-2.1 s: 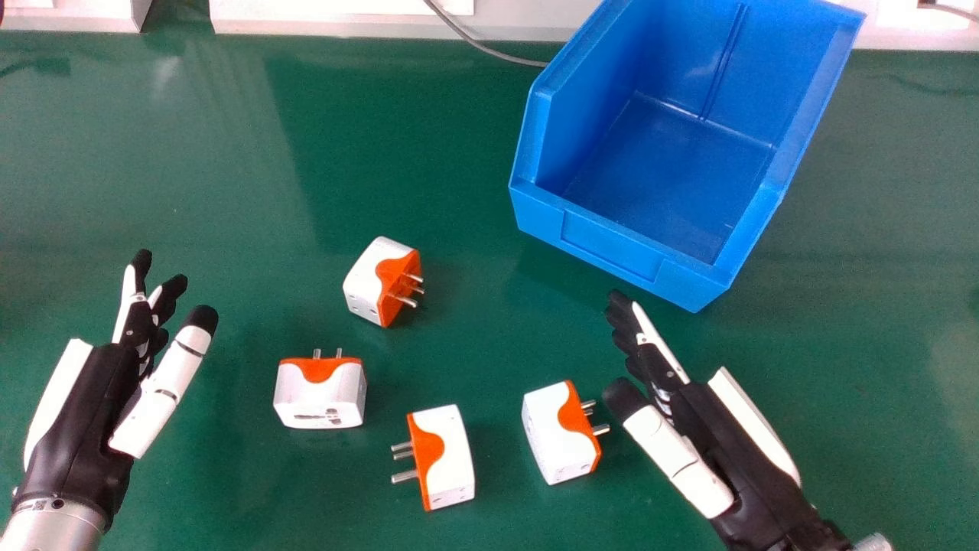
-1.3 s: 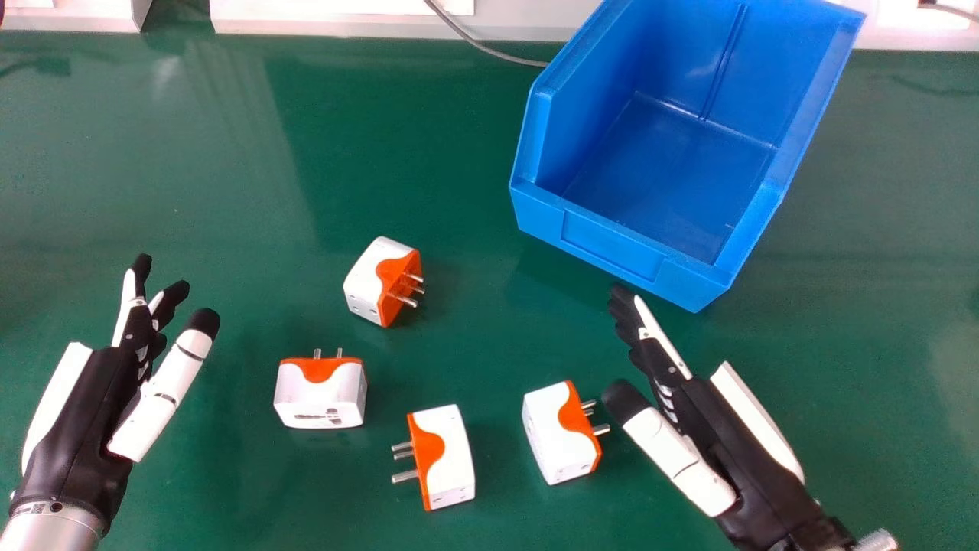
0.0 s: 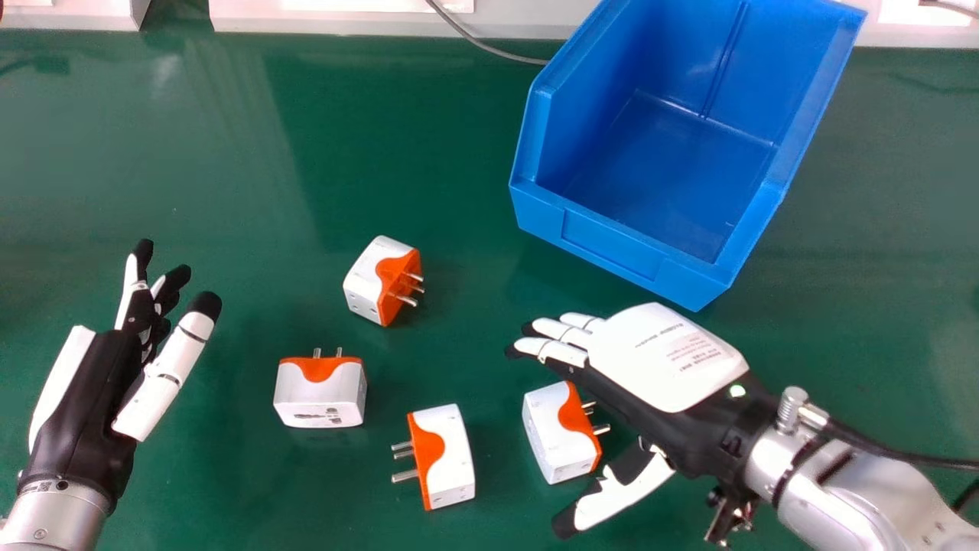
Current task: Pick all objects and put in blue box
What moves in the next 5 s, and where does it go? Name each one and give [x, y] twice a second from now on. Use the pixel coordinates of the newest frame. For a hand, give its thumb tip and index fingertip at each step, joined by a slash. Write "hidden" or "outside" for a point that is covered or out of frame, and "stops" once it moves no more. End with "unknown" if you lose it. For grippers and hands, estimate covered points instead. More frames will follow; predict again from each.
white and orange plug adapter: [561, 433] [561, 433] [558, 430] [552, 424] [517, 344] [590, 133] [642, 101] [618, 81] hidden hidden hidden
left robot hand: [210, 298]/[145, 245] [206, 295]/[145, 242] [205, 291]/[143, 236] [202, 289]/[139, 233] [200, 286]/[139, 230] [203, 280]/[144, 223] [197, 275]/[141, 219] [199, 274]/[139, 216] [198, 275]/[138, 218] stops
right robot hand: [558, 528]/[509, 352] [558, 519]/[514, 363] [557, 502]/[515, 372] [560, 484]/[520, 383] [516, 409]/[486, 297] [572, 199]/[572, 80] [626, 161]/[642, 43] [599, 142]/[616, 20] [571, 160]/[600, 17] [543, 188]/[588, 20] [507, 269]/[557, 78]

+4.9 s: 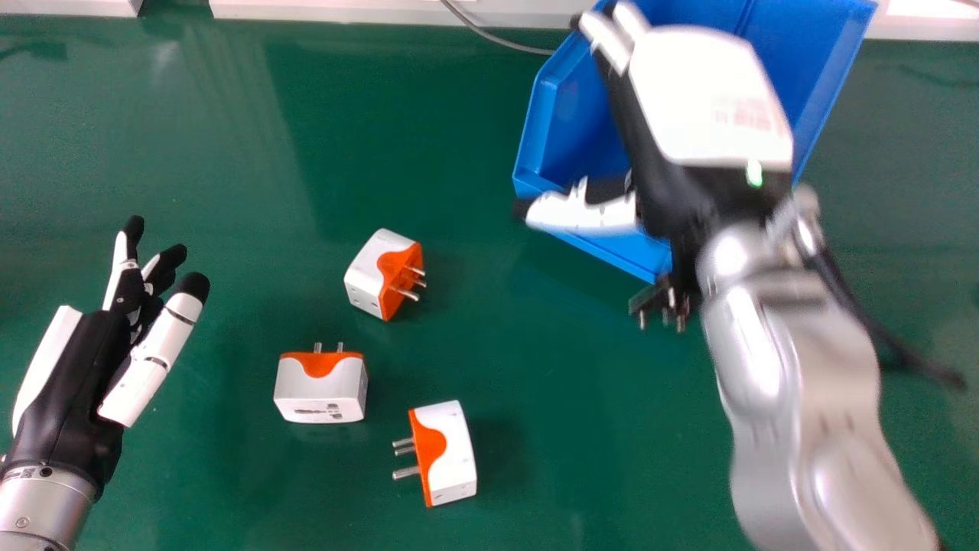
white and orange plug adapter: [439, 456] [439, 456] [439, 456] [439, 456] [439, 456] [438, 455] [435, 451] [497, 329] [575, 178] [647, 115] [649, 116]
right robot hand: [520, 210]/[578, 21] [470, 444]/[487, 244] [444, 535]/[437, 345] [436, 544]/[422, 386] [443, 538]/[421, 400] [449, 522]/[423, 398] [453, 510]/[426, 395] [511, 389]/[496, 274] [583, 240]/[583, 122] [664, 171]/[658, 55] [661, 171]/[664, 55]

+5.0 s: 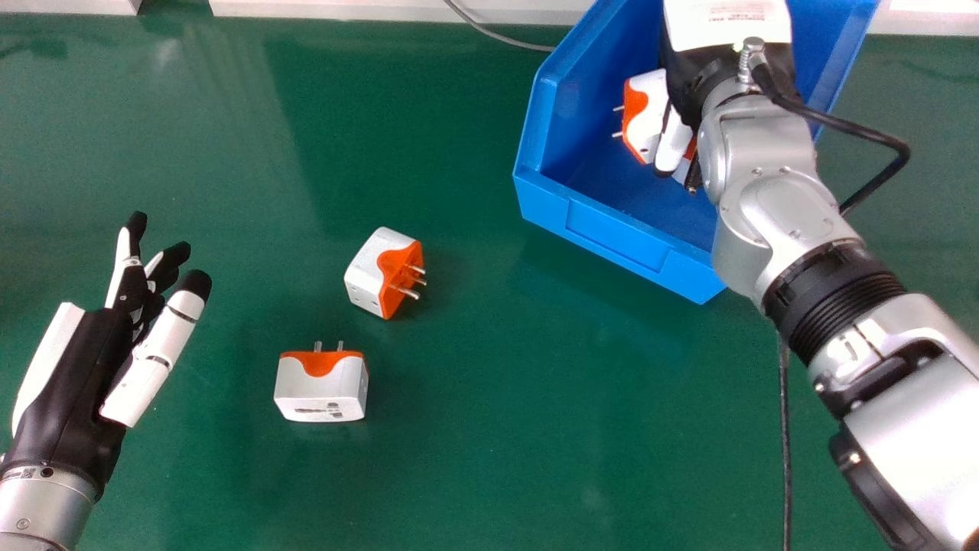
white and orange plug adapter: [649, 116] [623, 152] hidden hidden [655, 202] stops
left robot hand: [199, 277]/[138, 217] [199, 273]/[138, 216] [200, 276]/[138, 219] [202, 280]/[138, 222] [200, 280]/[138, 223] [202, 277]/[141, 219] [205, 279]/[141, 219] [206, 283]/[144, 220] [213, 292]/[145, 230] [222, 295]/[152, 231] [227, 297]/[158, 231]
right robot hand: [661, 171]/[664, 55] [583, 114]/[626, 12] [537, 199]/[581, 61] [499, 320]/[534, 133] [433, 384]/[392, 193] [424, 329]/[304, 199] [450, 308]/[297, 245] [468, 315]/[318, 268] [459, 318]/[309, 268] [459, 315]/[317, 267] [456, 314]/[322, 266]

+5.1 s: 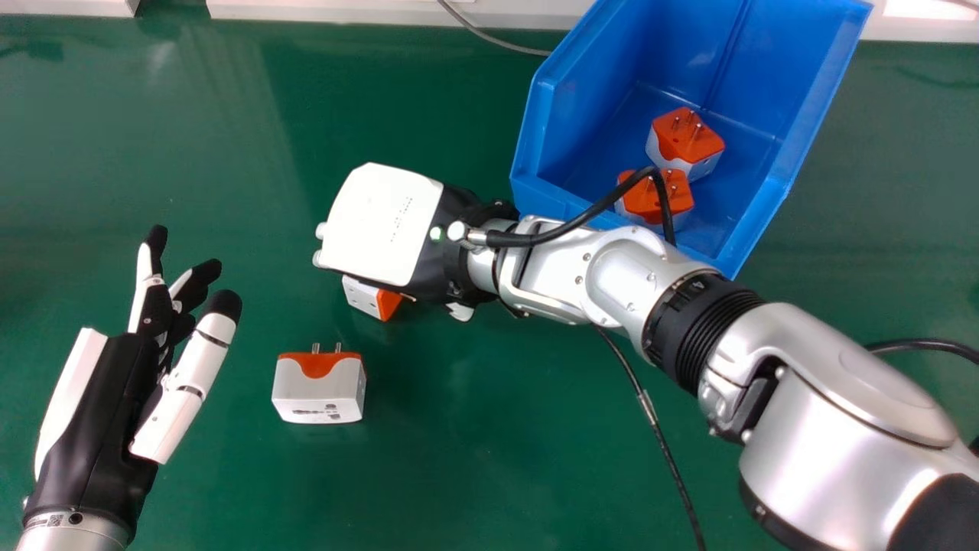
left robot hand: [228, 297]/[159, 231] [233, 298]/[162, 236] [239, 302]/[168, 239] [246, 306]/[173, 242] [246, 301]/[174, 238] [246, 295]/[174, 234] [246, 292]/[176, 231] [255, 301]/[184, 236] [270, 317]/[192, 249] [286, 327]/[204, 256] [292, 330]/[207, 258]
right robot hand: [456, 314]/[323, 266] [438, 312]/[335, 266] [411, 316]/[346, 266] [385, 320]/[358, 265] [398, 315]/[359, 266] [410, 309]/[359, 266] [408, 321]/[303, 213] [433, 342]/[299, 205] [460, 344]/[323, 253] [461, 332]/[327, 271] [450, 334]/[340, 275]

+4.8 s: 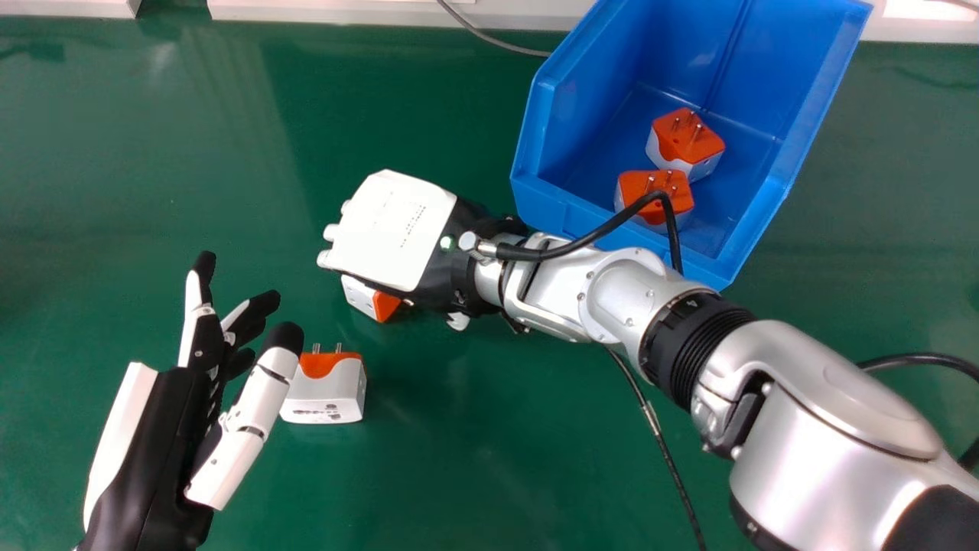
white and orange plug adapter: [379, 280] [396, 296] [413, 311] [404, 302] [384, 280] [391, 286] [398, 291] stops
left robot hand: [291, 329]/[206, 257] [295, 332]/[209, 259] [298, 335]/[211, 259] [300, 329]/[211, 253] [284, 318]/[200, 246] [280, 316]/[199, 247] [276, 313]/[197, 248] [274, 314]/[196, 250] [281, 328]/[198, 259] [288, 342]/[200, 269] [298, 338]/[208, 260]
right robot hand: [456, 326]/[330, 269] [441, 345]/[355, 283] [433, 361]/[378, 294] [424, 349]/[367, 282] [393, 323]/[340, 246] [392, 332]/[334, 217] [390, 340]/[329, 187] [391, 349]/[328, 170] [405, 358]/[348, 202] [418, 367]/[368, 234] [427, 373]/[374, 251]

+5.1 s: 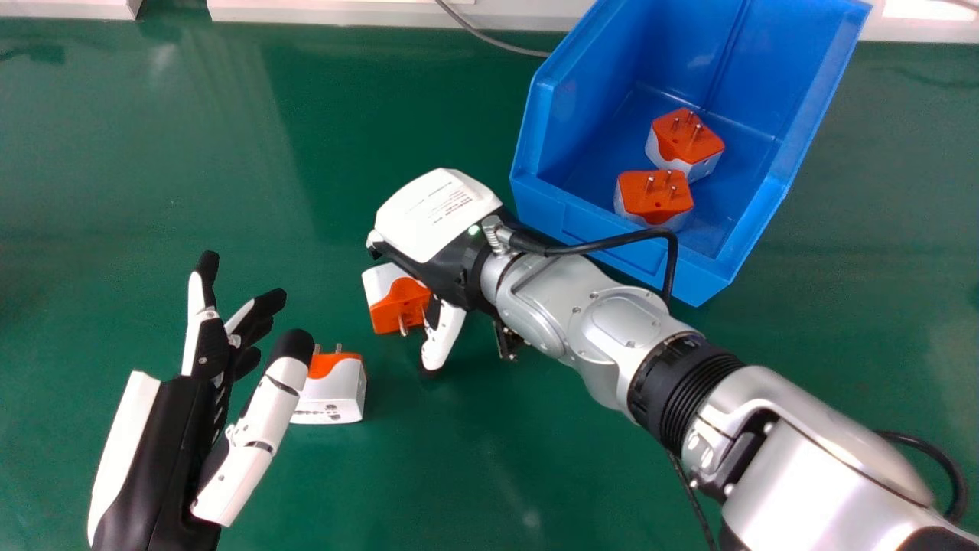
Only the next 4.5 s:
white and orange plug adapter: [404, 295] [408, 294] [428, 303] [442, 312] [432, 298] [456, 261] [558, 171] [649, 87] [658, 80] [649, 89]
left robot hand: [300, 337]/[210, 257] [295, 337]/[205, 259] [294, 334]/[204, 256] [294, 328]/[203, 251] [279, 323]/[191, 249] [260, 308]/[181, 246] [252, 300]/[178, 242] stops
right robot hand: [428, 373]/[375, 254] [431, 370]/[367, 285] [442, 363]/[387, 293] [452, 374]/[403, 300] [436, 362]/[387, 281] [460, 332]/[415, 235] [550, 245]/[524, 140] [626, 158]/[617, 56] [635, 145]/[626, 49] [629, 150]/[618, 58]

